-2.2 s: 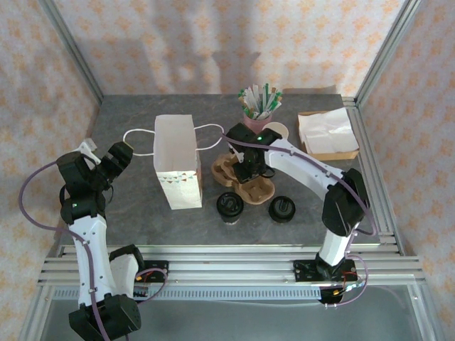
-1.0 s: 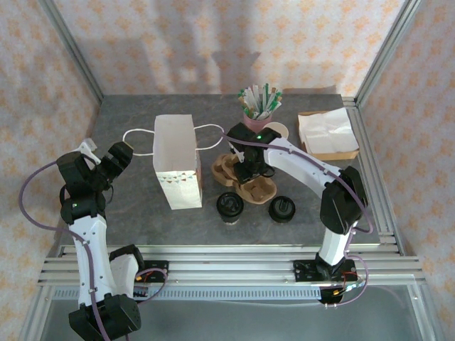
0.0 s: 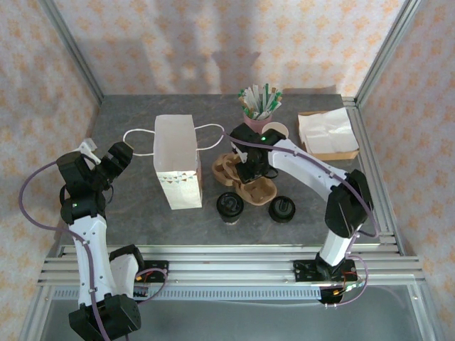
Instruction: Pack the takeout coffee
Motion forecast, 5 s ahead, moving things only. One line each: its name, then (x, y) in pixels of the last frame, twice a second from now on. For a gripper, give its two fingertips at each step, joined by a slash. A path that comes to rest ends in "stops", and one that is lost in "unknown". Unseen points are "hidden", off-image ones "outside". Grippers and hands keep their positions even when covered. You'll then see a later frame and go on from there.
white paper bag: (178, 161) (178, 161) (178, 161) (178, 161) (180, 161) (186, 161) stops
brown pulp cup carrier: (250, 178) (254, 170) (259, 162) (263, 154) (257, 143) (247, 133) (218, 129) (192, 128) (184, 132) (184, 139) (186, 148)
robot's left gripper: (116, 160)/(128, 146) (115, 161)/(127, 146) (116, 155)/(129, 141) (143, 158)/(157, 150) (161, 170)/(173, 163) (177, 174)/(189, 170) (159, 177)/(176, 173) (128, 170)/(147, 162) (115, 157)/(134, 144) (115, 149)/(133, 135) (117, 142)/(135, 128)
robot's right gripper: (246, 178)/(253, 174) (249, 177)/(257, 174) (261, 174)/(270, 171) (260, 154)/(269, 153) (254, 142)/(263, 140) (244, 133)/(254, 132) (210, 126)/(219, 124) (184, 130)/(193, 128) (178, 133)/(187, 131) (182, 142)/(191, 139) (184, 150)/(192, 147)

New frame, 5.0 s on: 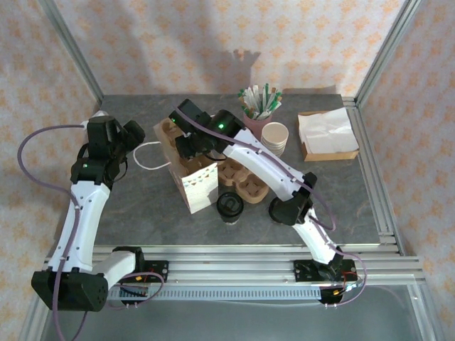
brown pulp cup carrier: (186, 148) (188, 153) (187, 155) (186, 156) (185, 156) (184, 157) (182, 159) (180, 160) stops
robot's left gripper: (117, 142)/(135, 128) (120, 140)/(139, 127) (124, 141)/(143, 129) (127, 141)/(146, 130) (132, 142)/(151, 131) (134, 142)/(152, 132) (134, 142)/(152, 132) (134, 141)/(152, 132) (134, 141)/(152, 131) (131, 140)/(150, 130) (127, 140)/(146, 129)
robot's right gripper: (184, 150)/(192, 147) (186, 156)/(194, 153) (186, 159)/(194, 156) (186, 162)/(193, 158) (183, 159)/(190, 156) (182, 160)/(189, 156) (182, 154)/(189, 150) (181, 158)/(187, 155) (179, 164)/(185, 161) stops

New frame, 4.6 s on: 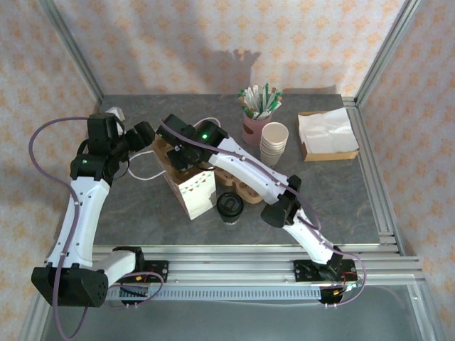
brown pulp cup carrier: (179, 162) (178, 163) (179, 166) (180, 167) (181, 169) (182, 170) (183, 172) (185, 175) (187, 178) stops
robot's right gripper: (180, 163)/(185, 160) (180, 164)/(185, 161) (181, 165)/(186, 162) (183, 167)/(188, 164) (184, 171)/(189, 168) (185, 173)/(189, 171) (186, 178)/(191, 175) (189, 182)/(193, 179) (191, 188)/(195, 185) (193, 192)/(197, 189) (193, 193)/(198, 191)

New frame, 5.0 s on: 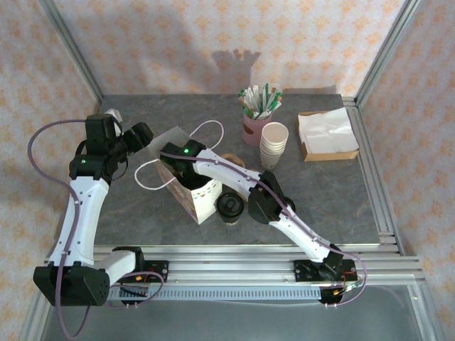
robot's right gripper: (193, 193)/(198, 191) (193, 194)/(198, 190) (190, 191)/(195, 188) (190, 192)/(195, 189) (190, 192)/(196, 188) (187, 191)/(196, 185) (184, 183)/(196, 177) (178, 166)/(192, 160) (179, 150)/(195, 143) (210, 151)/(226, 142) (245, 169)/(261, 159)

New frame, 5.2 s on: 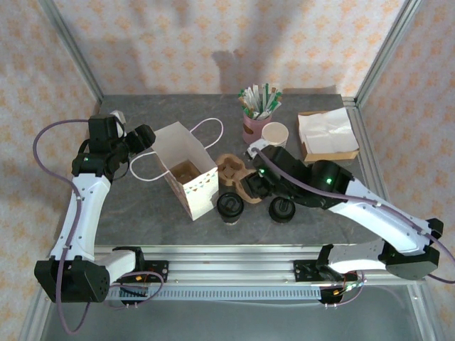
robot's right gripper: (247, 179)/(263, 169) (239, 198)/(253, 188) (228, 205)/(243, 195) (223, 209)/(242, 197) (223, 210)/(240, 199) (222, 209)/(238, 199) (221, 209)/(238, 198) (221, 209)/(237, 198) (226, 209)/(243, 199) (231, 213)/(249, 204) (230, 214)/(249, 204)

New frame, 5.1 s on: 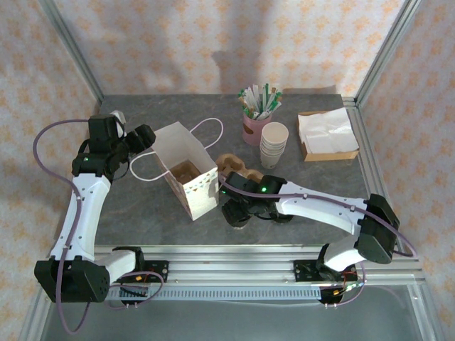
white paper bag: (185, 169) (185, 169) (185, 169) (185, 169) (185, 169) (185, 169) (185, 169) (186, 169) (189, 175) (192, 180) (189, 182)
brown pulp cup carrier: (190, 181) (190, 181) (190, 181) (190, 181) (190, 181) (190, 181) (190, 181) (190, 181) (193, 186) (196, 191) (193, 194)
coffee cup with black lid: (238, 212) (238, 212) (239, 203) (239, 181) (237, 154) (211, 147) (191, 146) (191, 158) (194, 165) (196, 170) (196, 171)
robot's left gripper: (132, 144)/(150, 133) (132, 144)/(150, 133) (132, 144)/(150, 133) (132, 144)/(150, 133) (132, 144)/(150, 133) (135, 145)/(152, 135) (142, 146)/(160, 137) (153, 152)/(169, 143) (161, 158)/(173, 149) (155, 159)/(168, 149) (140, 152)/(158, 141)
robot's right gripper: (231, 213)/(249, 203) (231, 212)/(248, 203) (236, 209)/(251, 201) (238, 181)/(256, 174) (238, 157)/(256, 149) (203, 146)/(221, 137) (186, 147)/(204, 138) (185, 160)/(201, 151) (187, 166)/(203, 157) (190, 170)/(206, 160) (189, 172)/(205, 162)

